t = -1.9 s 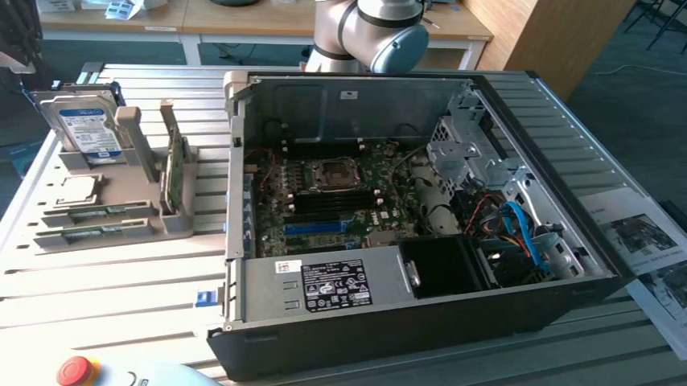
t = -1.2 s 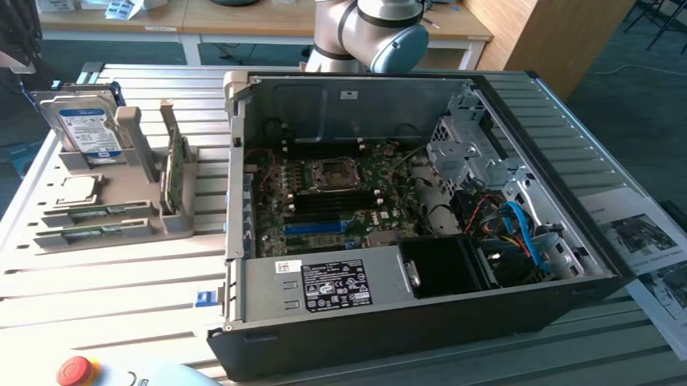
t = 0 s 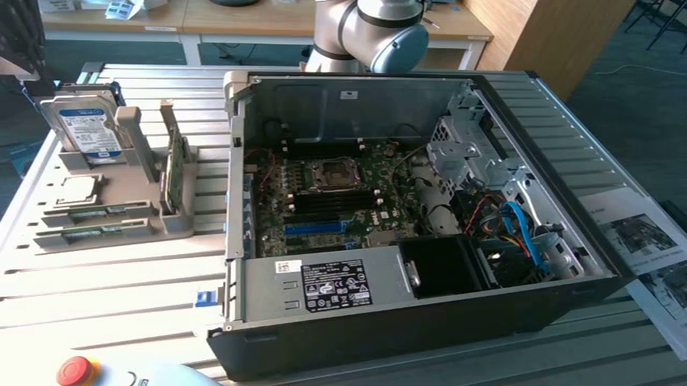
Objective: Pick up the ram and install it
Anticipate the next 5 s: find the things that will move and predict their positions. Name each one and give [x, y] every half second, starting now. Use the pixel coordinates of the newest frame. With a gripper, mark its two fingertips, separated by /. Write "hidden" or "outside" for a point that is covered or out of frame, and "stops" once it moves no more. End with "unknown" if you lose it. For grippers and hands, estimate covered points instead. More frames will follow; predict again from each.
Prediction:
gripper: [46, 96]/[46, 96] [48, 99]/[48, 99] [49, 101]/[49, 101] [49, 101]/[49, 101] [49, 101]/[49, 101] [50, 97]/[48, 105] [50, 97]/[48, 105] [51, 99]/[48, 106] [53, 103]/[51, 110] [56, 107]/[53, 114] [59, 112]/[56, 119]

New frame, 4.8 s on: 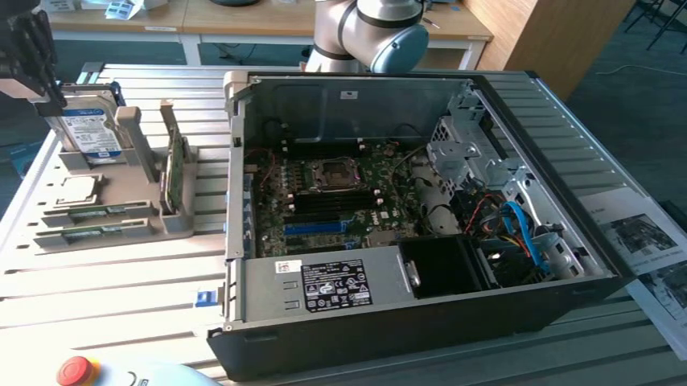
gripper: [57, 109]/[55, 116] [65, 122]/[63, 129] [68, 126]/[65, 134] [70, 131]/[68, 138] [73, 136]/[71, 143] [76, 140]/[74, 147] [78, 144]/[76, 151] [79, 145]/[77, 152] [79, 145]/[77, 152] [77, 147]/[75, 154] [75, 150]/[73, 158]

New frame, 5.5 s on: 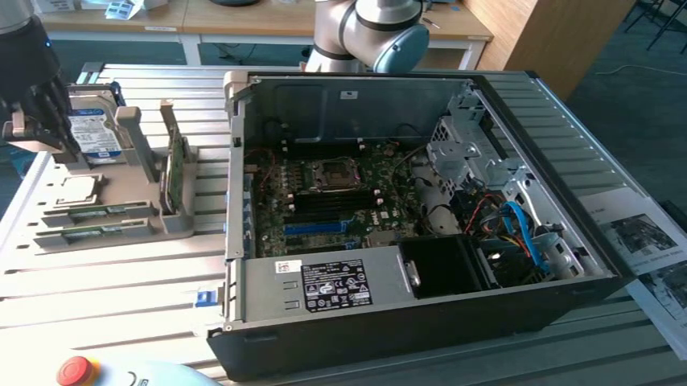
gripper: [72, 154]/[70, 162] [69, 158]/[67, 166] [65, 163]/[63, 171] [62, 169]/[59, 177] [58, 174]/[56, 183] [55, 179]/[53, 188] [55, 180]/[52, 188] [57, 184]/[55, 192] [60, 190]/[58, 198] [63, 195]/[61, 203] [66, 200]/[64, 208]

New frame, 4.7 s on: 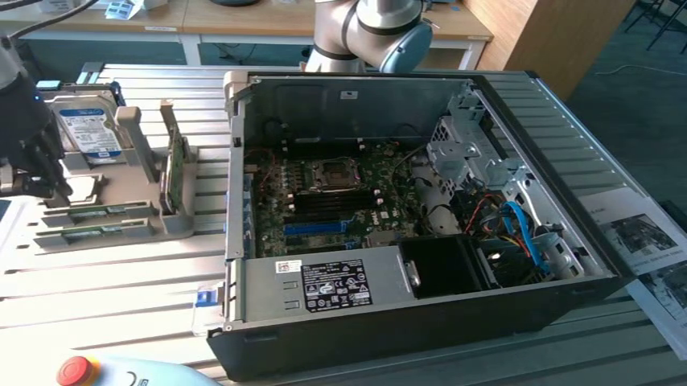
gripper: [65, 197]/[62, 205] [68, 202]/[65, 210] [71, 206]/[68, 215] [74, 211]/[72, 219] [76, 215]/[75, 223] [79, 219]/[77, 228] [82, 223]/[80, 231] [82, 223]/[80, 231] [84, 223]/[82, 232] [88, 224]/[86, 232] [95, 224]/[93, 232]

